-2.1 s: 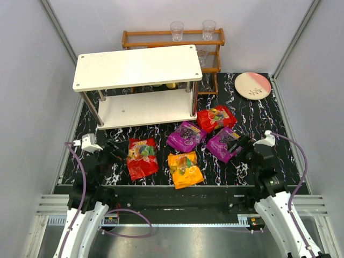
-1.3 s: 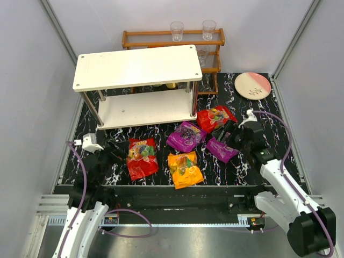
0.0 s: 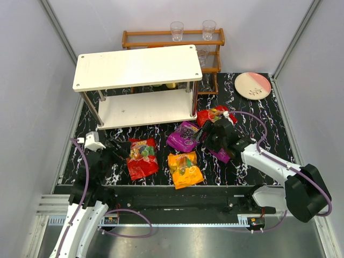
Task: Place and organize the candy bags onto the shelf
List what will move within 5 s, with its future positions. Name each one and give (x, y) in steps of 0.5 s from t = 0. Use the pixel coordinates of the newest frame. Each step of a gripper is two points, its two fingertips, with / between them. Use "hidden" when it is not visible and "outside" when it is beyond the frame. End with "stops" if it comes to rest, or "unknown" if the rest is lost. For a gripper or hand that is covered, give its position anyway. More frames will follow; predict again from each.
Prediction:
purple candy bag: (186, 137) (185, 137) (179, 139) (164, 143) (147, 137) (137, 123) (131, 113) (128, 109) (129, 106) stops
red candy bag: (142, 159) (142, 159) (142, 159) (137, 159) (130, 160) stops
robot's left gripper: (116, 147)/(129, 142) (116, 147)/(130, 142) (116, 147)/(130, 142) (111, 140)/(126, 134) (108, 142)/(123, 136) (103, 143)/(119, 137) (101, 143)/(118, 137) stops
robot's right gripper: (192, 137)/(204, 145) (189, 140)/(201, 147) (187, 141)/(187, 141) (164, 141)/(164, 141) (149, 132)/(149, 132) (142, 117)/(142, 117) (134, 107)/(134, 107) (133, 106)/(133, 106) (139, 104)/(139, 104) (141, 110)/(146, 110) (144, 112)/(147, 113)

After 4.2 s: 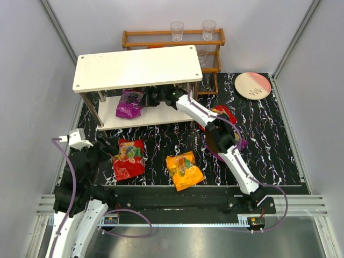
robot's right gripper: (140, 106)/(140, 106) (143, 113)/(151, 114) (142, 107)/(142, 107) (141, 103)/(144, 103) (140, 95)/(144, 96) (130, 87)/(130, 87) (129, 103)/(130, 103) (129, 103)/(132, 104) (137, 105)/(142, 107) (142, 104)/(149, 107) (141, 101)/(148, 104)

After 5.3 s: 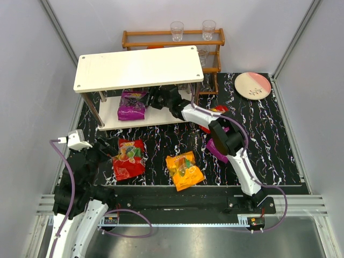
robot's right gripper: (140, 101)/(148, 104) (136, 100)/(143, 103) (141, 108)/(148, 110) (147, 117)/(154, 118) (168, 138)/(177, 139) (186, 145)/(199, 147) (196, 143)/(210, 146) (197, 143)/(211, 147) (196, 145)/(209, 148) (172, 140)/(186, 139) (139, 117)/(152, 118)

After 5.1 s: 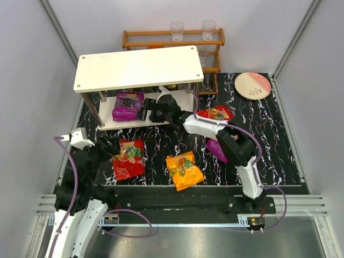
robot's left gripper: (101, 143)/(117, 137) (101, 143)/(118, 137) (101, 143)/(118, 137) (101, 143)/(118, 137) (101, 143)/(118, 137) (101, 143)/(117, 137) (101, 143)/(118, 137) (105, 142)/(122, 138) (106, 141)/(123, 138) (113, 139)/(129, 136) (123, 146)/(138, 143)
robot's right gripper: (137, 116)/(149, 117) (133, 107)/(145, 112) (133, 104)/(143, 110) (133, 105)/(143, 110) (138, 109)/(149, 113) (167, 134)/(180, 134) (232, 122)/(250, 128) (248, 126)/(265, 134) (249, 119)/(266, 126) (239, 118)/(256, 122) (239, 118)/(256, 121)

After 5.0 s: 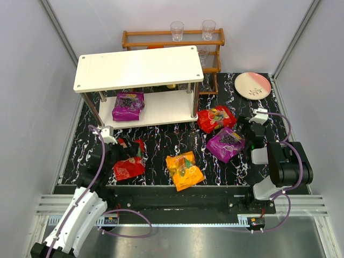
robot's left gripper: (123, 146)/(138, 143) (128, 147)/(143, 146) (130, 148)/(146, 148) stops

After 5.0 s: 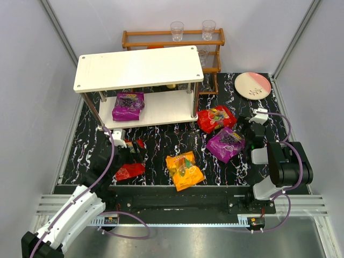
orange candy bag: (184, 171) (184, 171) (184, 171) (184, 171) (184, 171) (184, 171) (184, 171) (186, 172) (192, 174) (189, 173) (173, 163)
robot's left gripper: (130, 149)/(145, 149) (130, 149)/(145, 149) (130, 149)/(145, 149) (130, 149)/(145, 150) (130, 149)/(145, 150) (130, 150)/(146, 150) (144, 151)/(159, 155) (165, 158)/(178, 165) (177, 165)/(186, 169) (180, 167)/(180, 167) (162, 153)/(162, 153)

